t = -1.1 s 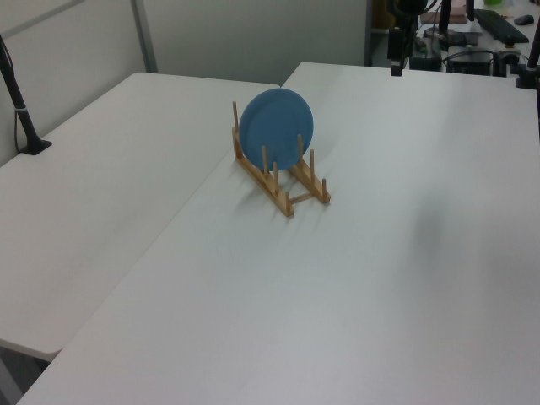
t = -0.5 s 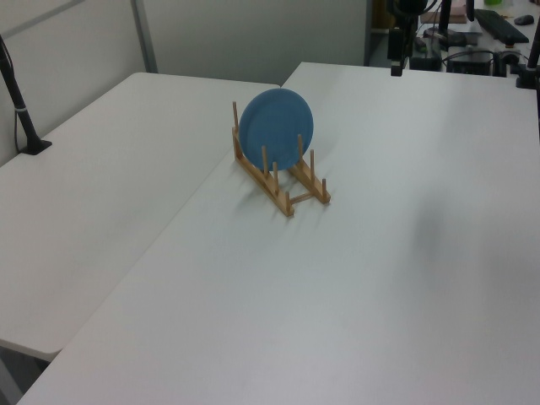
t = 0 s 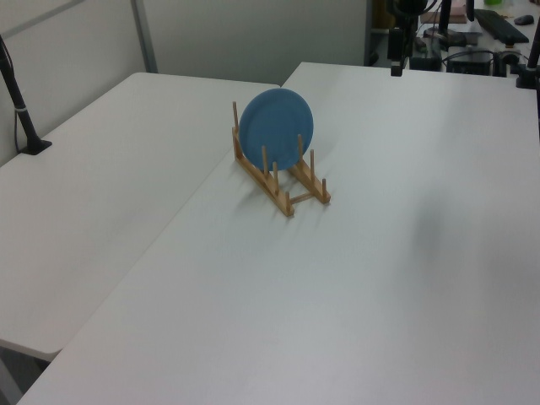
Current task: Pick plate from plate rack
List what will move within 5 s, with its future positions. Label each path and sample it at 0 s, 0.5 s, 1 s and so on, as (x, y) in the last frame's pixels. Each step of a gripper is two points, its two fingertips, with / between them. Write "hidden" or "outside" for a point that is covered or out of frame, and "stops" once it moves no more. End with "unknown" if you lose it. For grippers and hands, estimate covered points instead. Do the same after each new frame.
blue plate: (276, 129) (276, 129) (276, 129) (276, 129) (276, 129) (276, 129) (276, 129) (275, 127) (273, 121) (273, 104) (284, 91)
gripper: (406, 56)/(396, 75) (406, 56)/(396, 75) (404, 59)/(394, 78) (373, 59)/(361, 77) (339, 69)/(326, 87) (313, 90)/(302, 105) (301, 102)/(295, 111) (299, 96)/(294, 103) (298, 96)/(297, 97) (300, 75)/(299, 77) (311, 67)/(310, 69)

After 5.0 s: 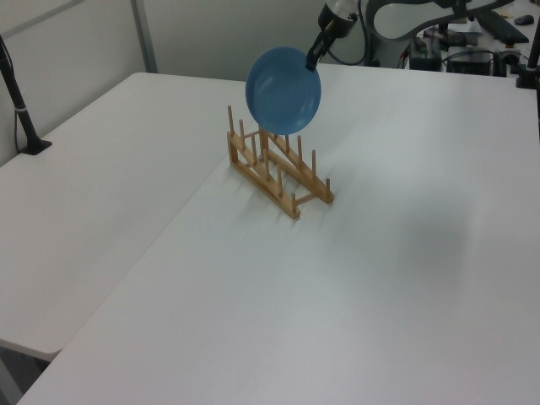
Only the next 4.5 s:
blue plate: (283, 90) (309, 104) (355, 132) (388, 158) (425, 173) (435, 198) stops
gripper: (310, 66)/(309, 68) (333, 80)/(332, 81) (367, 105)/(367, 106) (377, 142)/(378, 142) (413, 146)/(414, 147) (413, 169)/(415, 170) (398, 151)/(408, 158) (385, 119)/(394, 133) (387, 88)/(392, 108) (403, 50)/(395, 70)

